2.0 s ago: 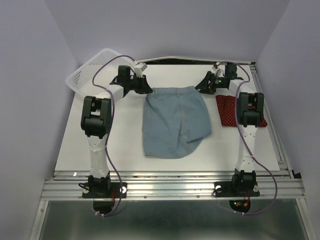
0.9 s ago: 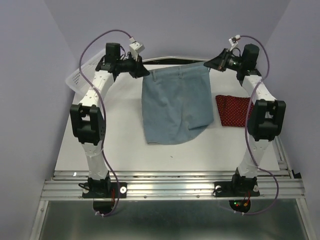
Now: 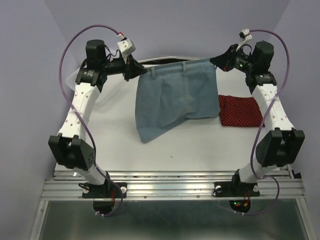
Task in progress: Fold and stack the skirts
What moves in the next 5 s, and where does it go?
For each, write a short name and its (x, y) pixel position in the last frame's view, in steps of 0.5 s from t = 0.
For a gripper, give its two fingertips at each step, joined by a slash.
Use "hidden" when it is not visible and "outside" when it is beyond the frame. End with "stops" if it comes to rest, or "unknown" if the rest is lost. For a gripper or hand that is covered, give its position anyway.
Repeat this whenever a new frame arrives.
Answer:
blue denim skirt: (175, 95) (178, 75) (173, 76) (181, 114) (184, 116) (185, 117) (175, 122) (164, 121) (161, 119) stops
robot's left gripper: (145, 69)/(146, 70) (150, 45)/(150, 45) (141, 66)/(141, 67) (134, 132)/(134, 141) (136, 99)/(139, 105) (146, 108)/(147, 109) (130, 129)/(130, 130) (140, 122)/(141, 125) (137, 122)/(139, 124) (134, 126)/(137, 130) (173, 124)/(176, 131)
robot's right gripper: (214, 58)/(214, 58) (212, 39)/(212, 39) (208, 65)/(208, 65) (208, 120)/(216, 108) (206, 104)/(212, 99) (196, 115)/(202, 111) (198, 118)/(205, 114) (177, 107)/(184, 102) (193, 103)/(196, 101) (198, 110)/(203, 108) (200, 111)/(206, 109)

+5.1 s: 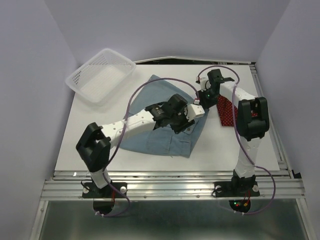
blue denim skirt: (161, 119) (161, 119) (161, 120) (161, 120) (161, 120) (163, 121) (166, 122) (166, 122) (165, 122) (164, 121) (162, 125)
robot's left gripper: (182, 123)/(185, 130) (192, 130)/(194, 133) (191, 132)/(194, 135) (191, 129)/(194, 132) (192, 130)/(192, 130) (196, 125)/(196, 125) (200, 132)/(200, 132) (190, 132)/(194, 135) (145, 121)/(148, 125) (142, 144)/(143, 148) (158, 148)/(158, 154)
robot's right gripper: (201, 111)/(207, 108) (204, 113)/(209, 113) (203, 129)/(207, 130) (201, 131)/(203, 133) (199, 133)/(199, 133) (198, 134)/(198, 134) (201, 134)/(201, 134) (208, 126)/(210, 126) (199, 116)/(200, 116) (188, 105)/(190, 105) (184, 105)/(192, 101)

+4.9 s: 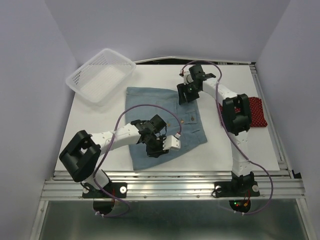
blue denim skirt: (162, 125) (162, 125) (166, 119) (166, 114) (166, 114) (165, 126) (164, 133) stops
robot's left gripper: (158, 152)/(157, 157) (144, 144)/(145, 149) (142, 127)/(144, 130) (132, 120)/(135, 129) (136, 120)/(139, 126) (140, 143)/(140, 147) (138, 105)/(141, 113) (134, 85)/(138, 91) (132, 92)/(135, 97) (134, 96)/(134, 96) (134, 96)/(134, 96)
robot's right gripper: (180, 104)/(188, 101) (196, 119)/(199, 114) (198, 135)/(201, 131) (195, 130)/(198, 122) (185, 126)/(189, 120) (187, 135)/(190, 129) (181, 117)/(184, 111) (188, 101)/(193, 95) (189, 103)/(193, 97) (193, 96)/(198, 91) (193, 103)/(197, 98)

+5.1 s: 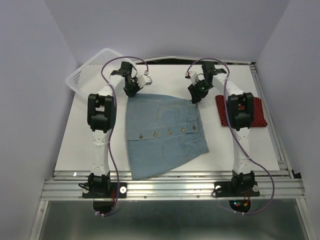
blue denim skirt: (163, 134) (164, 132) (165, 126) (166, 130) (168, 136) (169, 137) (168, 137) (167, 133) (167, 125) stops
robot's left gripper: (134, 96)/(134, 96) (134, 96)/(134, 96) (132, 83)/(132, 83) (129, 103)/(129, 103) (140, 141)/(140, 141) (138, 139)/(139, 146) (140, 133)/(142, 141) (135, 120)/(137, 124) (130, 109)/(132, 115) (137, 124)/(138, 129) (137, 129)/(137, 130)
robot's right gripper: (193, 103)/(196, 99) (194, 100)/(194, 100) (198, 89)/(198, 89) (200, 96)/(200, 96) (201, 125)/(201, 125) (203, 134)/(204, 126) (198, 132)/(199, 123) (197, 130)/(198, 127) (196, 126)/(198, 122) (198, 127)/(199, 122) (201, 124)/(202, 119)

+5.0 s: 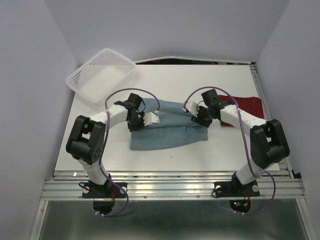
robot's left gripper: (137, 129)/(137, 131) (135, 122)/(136, 127) (131, 121)/(133, 125) (132, 118)/(133, 124) (135, 124)/(136, 129) (135, 125)/(135, 125) (132, 112)/(132, 112) (130, 124)/(130, 124) (135, 149)/(135, 149) (133, 137)/(133, 137) (125, 126)/(125, 126)
robot's right gripper: (201, 124)/(202, 119) (201, 128)/(202, 123) (201, 126)/(202, 124) (201, 125)/(201, 125) (201, 125)/(201, 125) (201, 123)/(201, 123) (200, 109)/(200, 109) (203, 113)/(203, 113) (204, 133)/(204, 132) (202, 126)/(202, 126) (199, 122)/(199, 122)

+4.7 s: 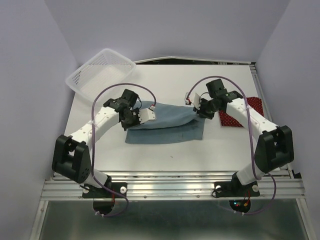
blue denim skirt: (165, 124) (161, 127) (161, 127) (165, 128) (167, 127) (167, 127) (167, 126) (160, 122) (157, 120) (159, 123) (162, 122)
robot's left gripper: (131, 127)/(131, 127) (124, 141)/(124, 141) (127, 126)/(128, 133) (131, 130)/(133, 134) (142, 109)/(145, 112) (162, 91)/(163, 92) (170, 99)/(171, 99) (159, 93)/(163, 96) (142, 109)/(146, 115) (143, 115)/(146, 118) (152, 107)/(156, 110)
robot's right gripper: (201, 116)/(201, 116) (198, 136)/(198, 136) (194, 128)/(196, 121) (187, 126)/(190, 121) (184, 147)/(187, 140) (184, 126)/(186, 124) (187, 142)/(189, 140) (176, 144)/(178, 145) (171, 119)/(175, 118) (177, 131)/(180, 129) (180, 129)/(188, 128)

